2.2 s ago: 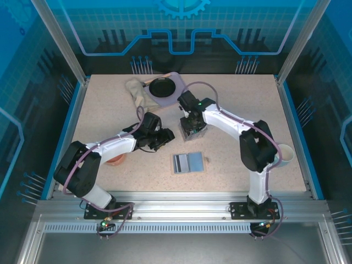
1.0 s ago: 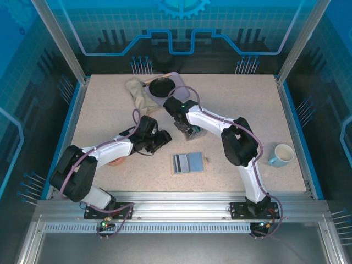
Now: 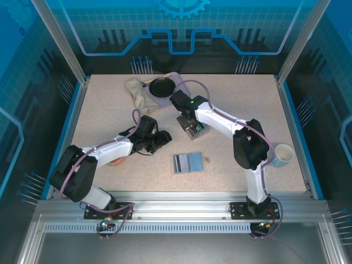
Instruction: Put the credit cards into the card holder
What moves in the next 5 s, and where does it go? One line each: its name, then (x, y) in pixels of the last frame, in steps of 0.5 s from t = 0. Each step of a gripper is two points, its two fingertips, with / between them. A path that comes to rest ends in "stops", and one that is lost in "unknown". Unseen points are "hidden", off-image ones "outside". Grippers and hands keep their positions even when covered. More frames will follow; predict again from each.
black credit card: (190, 126) (197, 119) (191, 120) (189, 123) (185, 140) (184, 160) (187, 162) (190, 162) (193, 162) (195, 163) (196, 163)
robot's left gripper: (161, 146)/(169, 140) (171, 137)/(178, 130) (183, 125)/(186, 120) (186, 120)/(186, 120) (181, 142)/(181, 142) (181, 159)/(181, 159) (184, 160)/(184, 160) (186, 161)/(186, 161) (188, 160)/(188, 160) (191, 162)/(193, 161) (190, 163)/(190, 163)
robot's right gripper: (191, 122)/(191, 122) (200, 117)/(200, 117) (196, 118)/(196, 118) (197, 120)/(197, 120) (198, 143)/(208, 145) (199, 157)/(209, 157) (202, 160)/(208, 160) stops

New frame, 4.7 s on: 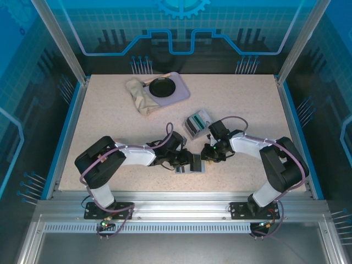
black credit card: (192, 127) (192, 127) (192, 127) (192, 127) (192, 127) (191, 127) (188, 129) (186, 131) stops
open card holder with blue sleeves: (190, 163) (190, 163) (187, 164) (184, 164) stops
clear plastic box of cards: (197, 124) (197, 124) (197, 124) (197, 124) (197, 124) (197, 125) (194, 128) (193, 130) stops
robot's left gripper: (190, 162)/(193, 161) (191, 163)/(191, 163) (187, 163)/(191, 162) (179, 162)/(184, 161) (175, 155)/(182, 153) (171, 140)/(181, 134) (170, 138)/(179, 132) (165, 136)/(174, 129) (158, 139)/(169, 130) (153, 141)/(166, 131) (151, 142)/(164, 131)
robot's right gripper: (203, 159)/(207, 160) (202, 159)/(206, 160) (202, 159)/(207, 160) (202, 152)/(206, 153) (204, 135)/(210, 136) (202, 111)/(214, 113) (192, 118)/(201, 120) (194, 117)/(205, 114) (181, 130)/(189, 126) stops

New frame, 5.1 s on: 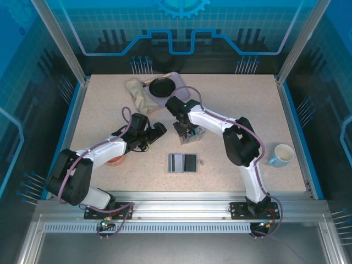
black credit card: (185, 133) (185, 133) (185, 133) (186, 132) (187, 132) (189, 131) (190, 130) (190, 130) (192, 129) (194, 125) (189, 120)
clear plastic box of cards: (191, 131) (191, 131) (191, 131) (192, 131) (193, 130) (194, 129) (196, 128) (196, 128) (197, 127) stops
robot's left gripper: (151, 142)/(164, 131) (150, 142)/(163, 131) (150, 143)/(163, 132) (150, 143)/(163, 132) (150, 143)/(163, 132) (151, 143)/(163, 132) (151, 143)/(164, 132) (151, 144)/(164, 132) (151, 144)/(164, 133) (155, 143)/(167, 133) (174, 124)/(180, 114)
robot's right gripper: (183, 132)/(191, 127) (183, 131)/(191, 127) (184, 131)/(190, 126) (185, 130)/(190, 126) (187, 128)/(189, 126) (188, 127)/(189, 126) (187, 126)/(188, 125) (190, 127)/(191, 126) (191, 126)/(191, 126) (192, 122)/(192, 122) (193, 119)/(193, 119)

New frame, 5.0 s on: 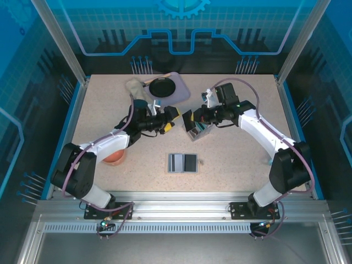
black credit card: (189, 120) (187, 120) (190, 124) (194, 144) (199, 157) stops
robot's left gripper: (174, 124)/(180, 114) (182, 120)/(183, 117) (182, 120)/(184, 117) (164, 144)/(172, 137) (160, 158)/(171, 152) (162, 162)/(172, 158) (164, 164)/(172, 160) stops
robot's right gripper: (192, 119)/(193, 119) (190, 118)/(191, 119) (191, 123)/(191, 123) (196, 147)/(196, 147) (201, 157)/(201, 157) stops

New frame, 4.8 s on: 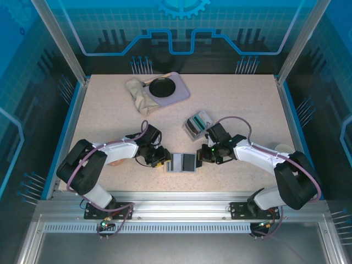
black credit card: (200, 158) (199, 156) (196, 153) (194, 153) (193, 150) (195, 149) (195, 151) (194, 157) stops
open card holder with blue sleeves: (181, 163) (181, 163) (184, 163) (186, 162) stops
robot's left gripper: (164, 164)/(170, 161) (164, 164)/(169, 161) (166, 164)/(171, 161) (168, 163)/(173, 160) (171, 162)/(176, 160) (172, 162)/(177, 160) (167, 160)/(175, 157) (169, 162)/(178, 158) stops
robot's right gripper: (201, 158)/(201, 158) (200, 157)/(200, 157) (197, 153)/(198, 154) (194, 154)/(195, 154) (194, 150)/(194, 151) (200, 148)/(201, 149) (198, 151)/(199, 152) (195, 159)/(196, 159) stops

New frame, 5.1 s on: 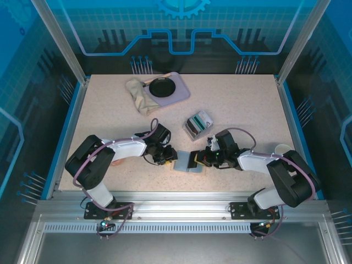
black credit card: (194, 159) (194, 159) (193, 160) (192, 161) (192, 162) (188, 162) (186, 161) (186, 161) (184, 159) (186, 159) (188, 160)
robot's right gripper: (195, 160)/(196, 160) (196, 159)/(196, 159) (195, 161)/(195, 161) (194, 162)/(194, 162) (196, 163)/(196, 164) (191, 162)/(191, 163) (188, 162)/(190, 163) (190, 163)/(190, 163) (187, 161)/(189, 162) (197, 162)/(200, 163) (197, 140)/(203, 139)

